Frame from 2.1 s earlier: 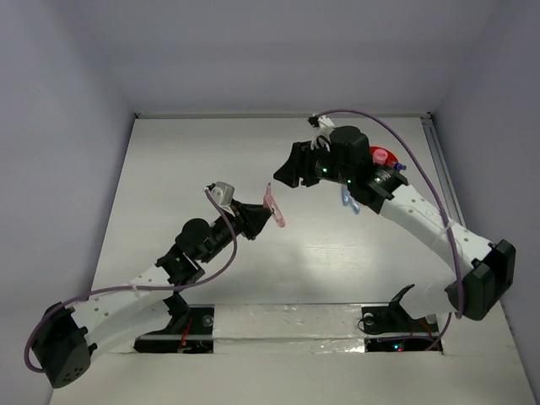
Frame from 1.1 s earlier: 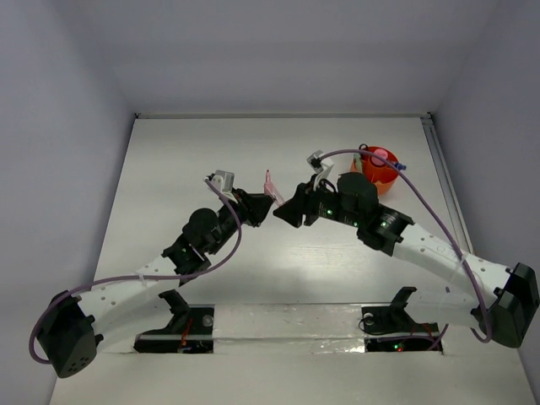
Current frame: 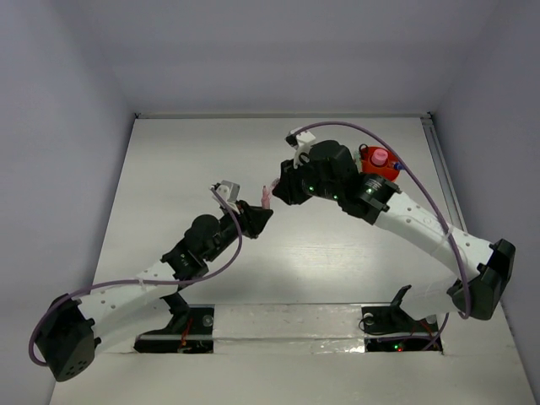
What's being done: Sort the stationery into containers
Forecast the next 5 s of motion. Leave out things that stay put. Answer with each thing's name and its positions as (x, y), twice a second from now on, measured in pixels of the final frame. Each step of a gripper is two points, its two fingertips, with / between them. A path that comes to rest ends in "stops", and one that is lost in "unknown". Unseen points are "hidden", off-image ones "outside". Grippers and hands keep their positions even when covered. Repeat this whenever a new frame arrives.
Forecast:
pink highlighter: (268, 196) (268, 200) (268, 203) (268, 203) (268, 203) (266, 203) (262, 203) (261, 199) (283, 172) (350, 168) (352, 173)
robot's left gripper: (268, 208)/(271, 210) (270, 212)/(273, 214) (270, 213)/(273, 215) (270, 213)/(273, 214) (269, 211)/(273, 212) (267, 209)/(271, 211) (262, 211)/(266, 213) (261, 209)/(265, 210) (259, 198)/(278, 208) (257, 205)/(280, 218) (253, 206)/(277, 219)
robot's right gripper: (274, 189)/(278, 186) (271, 184)/(278, 180) (260, 180)/(277, 170) (259, 185)/(267, 181) (259, 195)/(264, 192) (257, 196)/(262, 193) (255, 198)/(259, 197) (254, 193)/(259, 192) (280, 156)/(284, 157) (353, 137)/(360, 139) (366, 141)/(373, 141)

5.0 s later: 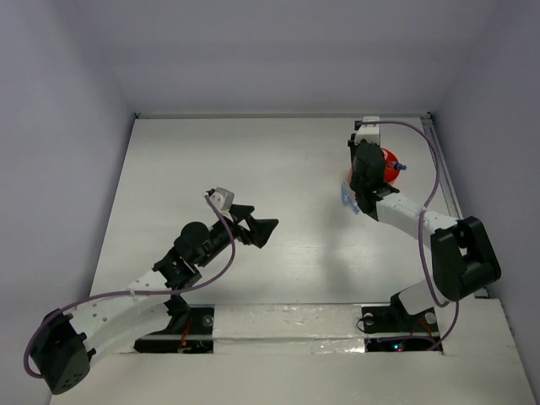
pink highlighter: (352, 173) hidden hidden (355, 171) (361, 165) (361, 165) hidden hidden hidden hidden hidden
robot's left gripper: (253, 206)/(277, 219) (253, 206)/(277, 219) (254, 206)/(277, 219) (253, 207)/(277, 220) (250, 205)/(275, 217) (250, 205)/(274, 216) (251, 206)/(275, 217) (251, 206)/(275, 218) (251, 210)/(276, 218) (249, 194)/(265, 197) (260, 186)/(266, 187)
robot's right gripper: (366, 141)/(373, 141) (360, 146)/(367, 145) (366, 151)/(373, 151) (363, 150)/(377, 151) (351, 198)/(356, 198) (348, 216)/(363, 217) (350, 208)/(364, 207) (351, 206)/(353, 206) (309, 204)/(311, 203) (299, 215)/(301, 215) (294, 220)/(296, 219)

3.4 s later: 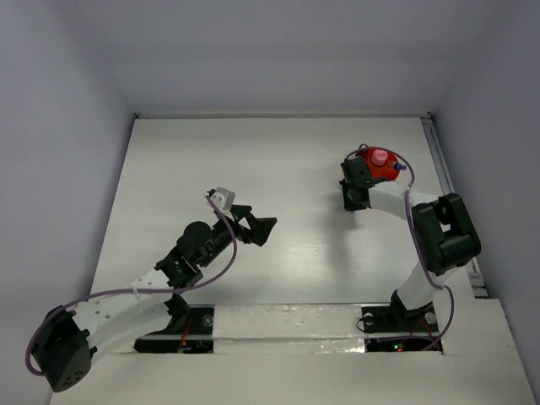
robot's left gripper: (251, 206)/(275, 218) (251, 209)/(276, 218) (245, 194)/(263, 197) (255, 190)/(264, 191) (269, 191)/(275, 192) (275, 192)/(281, 194) (265, 186)/(278, 189) (274, 190)/(285, 193) (280, 201)/(289, 205) (279, 193)/(290, 198) (261, 183)/(273, 186)
robot's right gripper: (352, 206)/(354, 206) (314, 203)/(317, 202) (302, 213)/(303, 213) (295, 219)/(296, 218) (292, 220)/(293, 220) (288, 220)/(290, 219) (288, 220)/(289, 219) (287, 219)/(288, 218) (285, 216)/(286, 215) (288, 218)/(289, 217) (291, 230)/(291, 229)

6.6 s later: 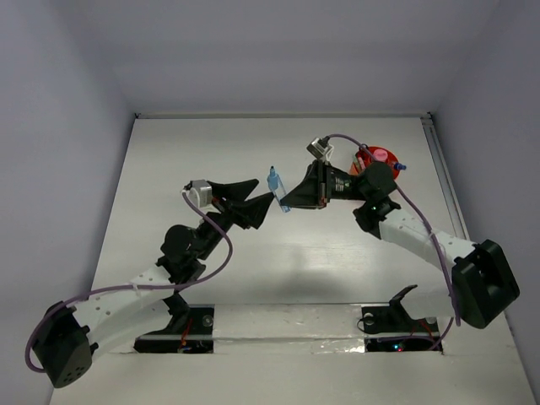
blue highlighter: (278, 189) (277, 195) (277, 202) (276, 208) (275, 214) (275, 221) (274, 227) stops
robot's left gripper: (258, 180)/(273, 191) (266, 182)/(276, 191) (270, 186)/(273, 189) (272, 187)/(276, 190) (273, 188)/(275, 190) (264, 204)/(267, 206) (265, 216)/(268, 218) (279, 234)/(281, 237) (281, 193)/(283, 194) (283, 197)/(285, 197) (284, 197)/(286, 198)
robot's right gripper: (280, 200)/(279, 201) (279, 202)/(278, 203) (279, 203)/(278, 204) (278, 204)/(277, 205) (279, 204)/(278, 204) (272, 214)/(272, 215) (271, 199)/(271, 200) (281, 194)/(284, 188) (298, 209)/(309, 188) (276, 221)/(289, 196) (284, 210)/(297, 191)

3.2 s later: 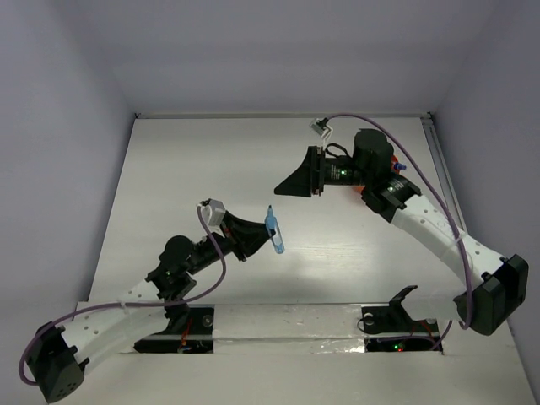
robot's left gripper: (272, 226)/(274, 229) (286, 225)/(288, 226) (283, 197)/(285, 198) (284, 197)/(285, 198) (284, 197)/(286, 198) (285, 199)/(287, 200) (286, 207)/(287, 208) (282, 211)/(284, 212) (280, 215)/(282, 216) (280, 220)/(281, 222) (280, 224)/(282, 226)
robot's right gripper: (274, 191)/(277, 189) (292, 211)/(297, 198) (295, 211)/(308, 188) (280, 218)/(294, 193) (284, 209)/(295, 192) (279, 208)/(289, 191) (286, 196)/(289, 192) (286, 190)/(288, 186) (283, 188)/(285, 184) (280, 189)/(281, 186) (279, 191)/(280, 188)

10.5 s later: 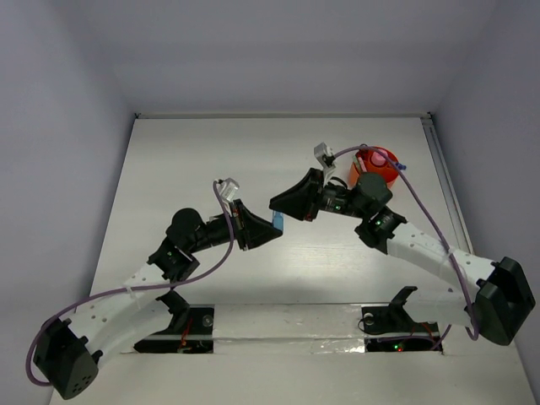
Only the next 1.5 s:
blue highlighter: (278, 219) (281, 207) (313, 177) (353, 158)
robot's left gripper: (279, 226)/(281, 228) (275, 218)/(279, 222) (253, 212)/(269, 225) (223, 198)/(248, 214)
robot's right gripper: (269, 208)/(269, 205) (266, 197)/(267, 195) (314, 151)/(316, 151) (362, 145)/(365, 145)

